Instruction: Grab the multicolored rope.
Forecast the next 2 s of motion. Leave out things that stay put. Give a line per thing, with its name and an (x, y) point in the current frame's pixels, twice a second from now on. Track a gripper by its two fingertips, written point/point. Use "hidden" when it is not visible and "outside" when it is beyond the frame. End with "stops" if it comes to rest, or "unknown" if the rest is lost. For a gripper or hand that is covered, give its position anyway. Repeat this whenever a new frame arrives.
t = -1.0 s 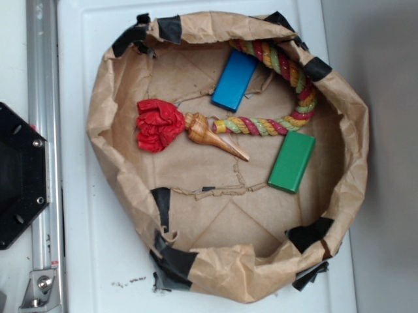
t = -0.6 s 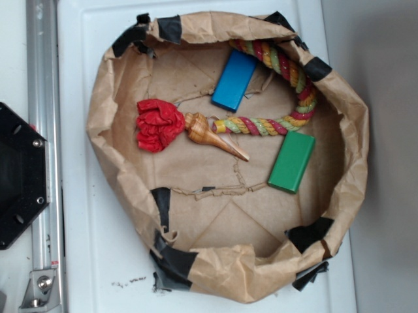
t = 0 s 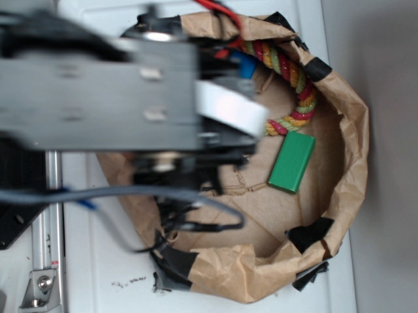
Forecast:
multicolored rope: (280, 93) (280, 93) (277, 91) (265, 91) (253, 90)
robot's right gripper: (189, 88)/(186, 169) (233, 83)/(234, 144) (261, 84)/(261, 139) (246, 85)/(247, 120) (222, 90)/(222, 120)

